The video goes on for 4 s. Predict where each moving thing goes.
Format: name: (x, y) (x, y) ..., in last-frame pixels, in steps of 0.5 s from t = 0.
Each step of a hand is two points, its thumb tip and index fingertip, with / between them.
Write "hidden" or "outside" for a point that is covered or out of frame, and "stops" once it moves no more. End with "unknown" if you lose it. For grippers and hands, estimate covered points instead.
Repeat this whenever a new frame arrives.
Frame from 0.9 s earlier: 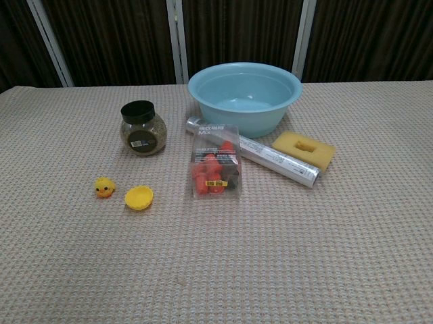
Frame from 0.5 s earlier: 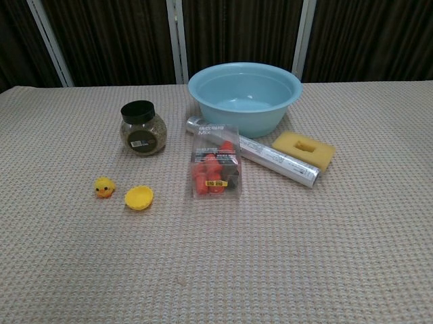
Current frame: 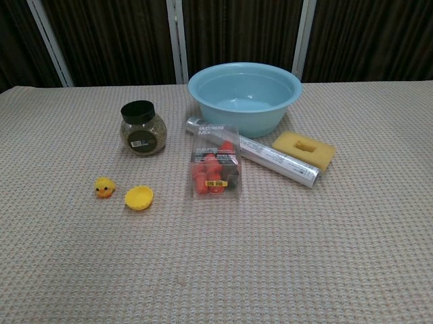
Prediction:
yellow toy duck: (104, 187) (104, 187) (104, 187) (104, 187) (104, 187) (107, 188) (117, 173) (129, 182) (137, 192)
robot hand: outside outside (40, 177)/(47, 151) (85, 189)/(91, 163) (96, 195)/(101, 176) (104, 196)/(108, 179) (114, 182)/(118, 163) (125, 191)/(129, 172) (131, 198)/(137, 175)

